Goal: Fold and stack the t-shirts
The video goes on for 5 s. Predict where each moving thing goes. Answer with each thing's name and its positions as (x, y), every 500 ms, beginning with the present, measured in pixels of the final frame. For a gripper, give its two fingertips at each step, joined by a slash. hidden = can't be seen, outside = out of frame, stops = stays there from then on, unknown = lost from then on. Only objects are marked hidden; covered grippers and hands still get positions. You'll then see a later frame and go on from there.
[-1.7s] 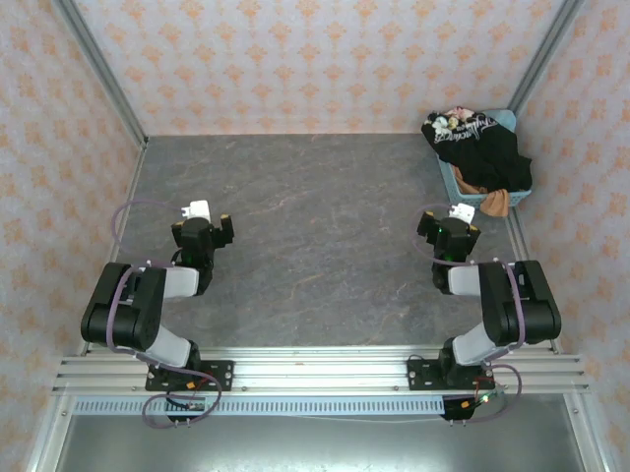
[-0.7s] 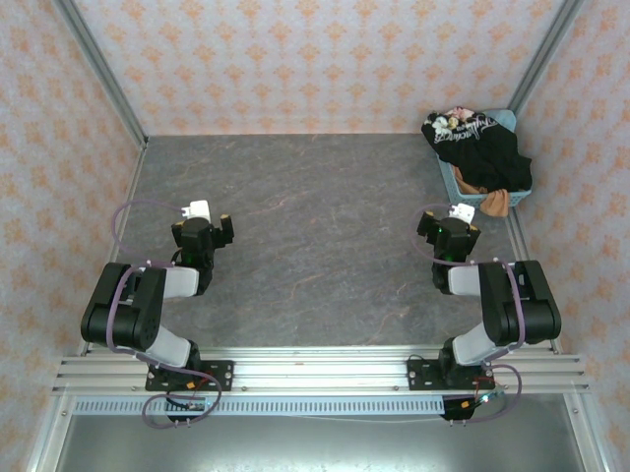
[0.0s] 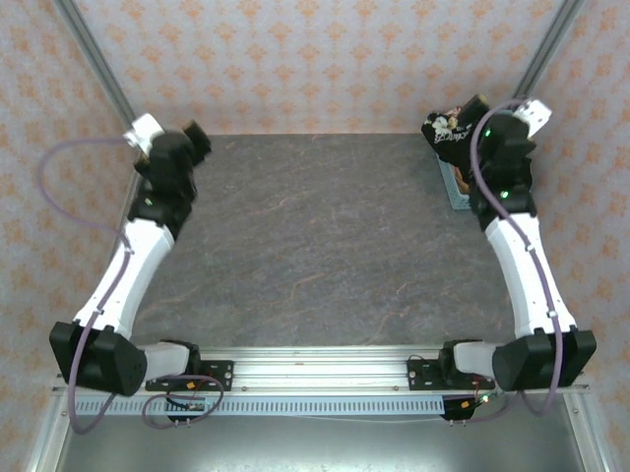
black t-shirt with floral print: (477, 150) (477, 150) (476, 150) (424, 166) (359, 186) (328, 208) (325, 215) (324, 211) stops
robot's left gripper: (153, 154)/(187, 130) (259, 163)/(287, 149) (273, 170)/(292, 160) (269, 169)/(285, 162) (231, 166)/(248, 157) (211, 204)/(234, 191) (318, 261)/(347, 263) (328, 261)/(328, 261) (258, 237)/(258, 237) (242, 241)/(242, 241) (230, 233)/(230, 233)
robot's right gripper: (481, 104)/(515, 131) (483, 130)/(502, 158) (477, 152)/(477, 153) (471, 74)/(471, 75) (354, 83)/(354, 84) (288, 178)/(309, 182) (402, 194)/(417, 206) (411, 199)/(426, 212) (409, 195)/(423, 208) (415, 185)/(425, 200) (419, 183)/(419, 183)

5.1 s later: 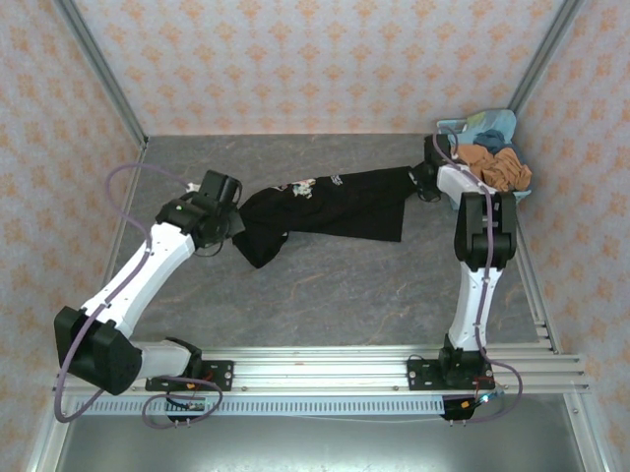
black t-shirt with floral print: (322, 208) (300, 201) (236, 211) (200, 229) (200, 237) (200, 238) (221, 239) (275, 238) (329, 238) (327, 238) (322, 236)
robot's left gripper: (226, 226)/(226, 226) (198, 157)/(198, 157) (141, 118)/(141, 118) (193, 155)/(193, 155) (201, 135)/(201, 135) (197, 143)/(197, 143) (192, 150)/(192, 150) (212, 162)/(212, 162) (238, 226)/(238, 226) stops
robot's right gripper: (419, 184)/(419, 184) (419, 128)/(419, 128) (468, 91)/(468, 91) (348, 215)/(357, 225) (275, 235)/(286, 246) (266, 242)/(271, 248) (287, 226)/(287, 226) (390, 210)/(390, 210) (415, 257)/(424, 270) (400, 266)/(409, 280) (403, 265)/(403, 265)

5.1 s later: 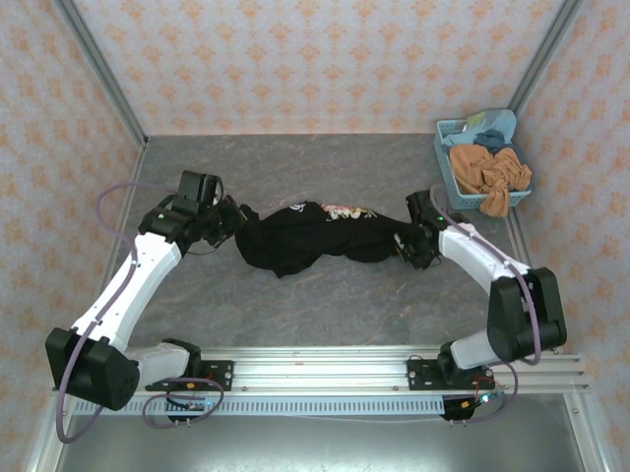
black t-shirt with floral print: (321, 235) (323, 226) (321, 213) (306, 185) (304, 183) (318, 224) (320, 224) (316, 218) (312, 212) stops
robot's left gripper: (241, 220)/(241, 220) (232, 189)/(232, 189) (193, 152)/(193, 152) (98, 78)/(98, 78) (186, 18)/(186, 18) (224, 131)/(233, 115) (253, 221)/(261, 214) (239, 211)/(245, 206) (218, 203)/(236, 193) (213, 309)/(231, 296) (220, 317)/(236, 301)
robot's right gripper: (402, 252)/(402, 252) (408, 205)/(408, 205) (439, 172)/(439, 172) (507, 121)/(507, 121) (448, 74)/(448, 74) (405, 128)/(413, 138) (401, 196)/(407, 203) (400, 219)/(407, 226) (395, 210)/(405, 220) (398, 228)/(411, 239) (408, 240)/(421, 251)

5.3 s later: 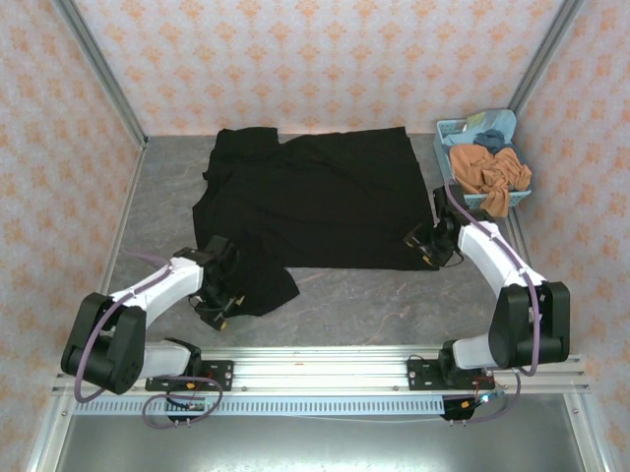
black t-shirt with floral print: (309, 208) (309, 208) (309, 211) (308, 217) (304, 223) (305, 229) (306, 228) (307, 218) (307, 213) (307, 209) (307, 208)
robot's left gripper: (223, 323)/(236, 305) (220, 295)/(220, 295) (215, 301)/(215, 301) (208, 301)/(208, 301) (191, 303)/(191, 303) (194, 294)/(194, 294) (216, 259)/(216, 259) (208, 234)/(208, 234) (203, 217)/(203, 217) (202, 207)/(202, 207) (202, 201)/(202, 201)
robot's right gripper: (412, 244)/(425, 256) (434, 256)/(445, 270) (432, 267)/(440, 277) (435, 265)/(435, 265) (435, 279)/(435, 279) (442, 295)/(442, 295) (437, 297)/(437, 297) (434, 262)/(434, 262) (433, 243)/(433, 243) (431, 231)/(431, 231) (428, 226)/(428, 226)

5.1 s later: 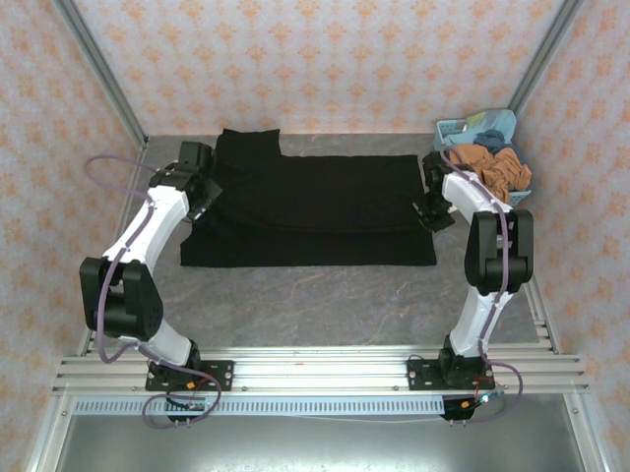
robot's left gripper: (202, 201)/(202, 201) (204, 197)/(204, 197) (198, 196)/(212, 183) (221, 234)/(231, 221) (232, 238)/(240, 227) (232, 245)/(240, 236) (239, 239)/(240, 238) (241, 218)/(241, 218) (257, 192)/(257, 192) (270, 184)/(270, 184) (259, 186)/(274, 179)
robot's right gripper: (427, 225)/(427, 225) (425, 221)/(425, 221) (420, 200)/(431, 212) (397, 207)/(410, 220) (392, 213)/(405, 227) (392, 213)/(405, 227) (390, 212)/(402, 225) (389, 207)/(401, 221) (389, 204)/(400, 217) (386, 202)/(396, 216) (380, 192)/(388, 207)

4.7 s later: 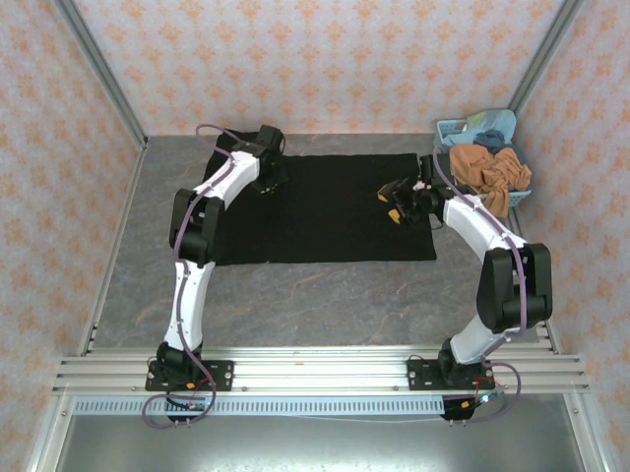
black t-shirt with floral print: (307, 206) (307, 206) (307, 206) (307, 206) (306, 204) (306, 202) (300, 212) (298, 230) (300, 246) (302, 256) (302, 259)
robot's left gripper: (271, 188)/(276, 186) (241, 188)/(253, 178) (199, 233)/(206, 224) (180, 277)/(191, 264) (185, 269)/(190, 264) (184, 265)/(184, 265) (169, 247)/(169, 247) (177, 309)/(177, 309) (169, 313)/(169, 313) (161, 316)/(164, 312) (168, 241)/(182, 223)
robot's right gripper: (381, 197)/(390, 212) (377, 193)/(385, 208) (400, 223)/(407, 232) (427, 250)/(438, 265) (427, 251)/(435, 263) (429, 252)/(429, 252) (436, 222)/(436, 222) (433, 282)/(433, 282) (439, 310)/(439, 310) (438, 324)/(441, 330) (430, 258)/(441, 274)

